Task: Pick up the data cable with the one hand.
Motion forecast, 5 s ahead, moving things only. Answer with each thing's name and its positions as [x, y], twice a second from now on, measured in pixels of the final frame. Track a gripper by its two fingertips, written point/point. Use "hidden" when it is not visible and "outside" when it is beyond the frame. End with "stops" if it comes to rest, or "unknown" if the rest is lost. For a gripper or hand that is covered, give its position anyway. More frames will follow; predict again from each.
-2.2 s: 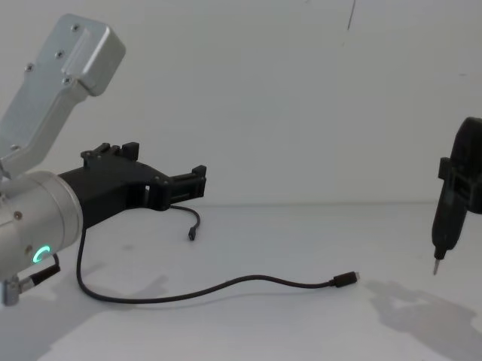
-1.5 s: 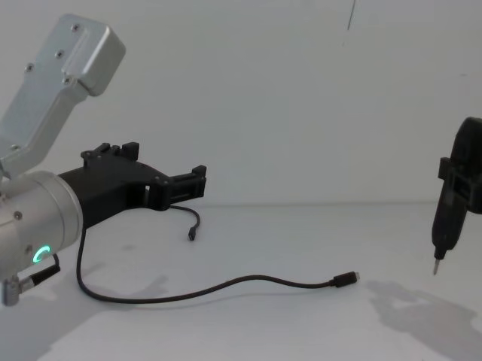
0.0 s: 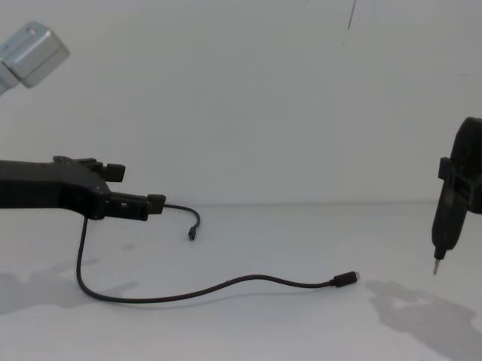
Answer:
black data cable: [188, 269] [188, 269] [188, 269] [188, 269] [188, 269] [188, 269] [188, 269] [188, 269] [185, 265] [178, 261] [178, 260]
left gripper: [162, 204]/[121, 172] [182, 216]/[143, 185] [203, 228]/[165, 197] [224, 241]/[188, 210] [237, 254]/[202, 222] [251, 267]/[216, 234] [259, 277]/[225, 246] [263, 284]/[230, 256] [255, 279]/[238, 264] [245, 275]/[242, 269] [246, 274]/[242, 269]

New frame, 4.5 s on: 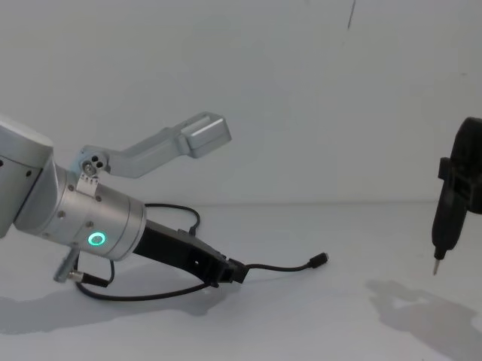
black data cable: [178, 261] [178, 260] [172, 245] [164, 229] [163, 220] [163, 217] stops
black voltage tester pen: [457, 190] [456, 184] [452, 150] [434, 124] [409, 110] [383, 101] [363, 94] [355, 94] [355, 98] [355, 102] [354, 106]
left gripper: [245, 275]/[242, 269] [246, 274]/[242, 269] [226, 248]/[223, 243] [202, 224]/[199, 218] [192, 212]/[190, 207] [190, 206]/[188, 201] [189, 203]/[187, 197] stops
right gripper: [442, 168]/[450, 169] [442, 163]/[450, 164] [438, 127]/[446, 129] [422, 99]/[429, 102] [397, 84]/[404, 87] [371, 76]/[378, 78] [351, 70]/[357, 72] [344, 69]/[350, 72] [343, 74]/[349, 76] [343, 78]/[349, 80] [343, 81]/[349, 84]

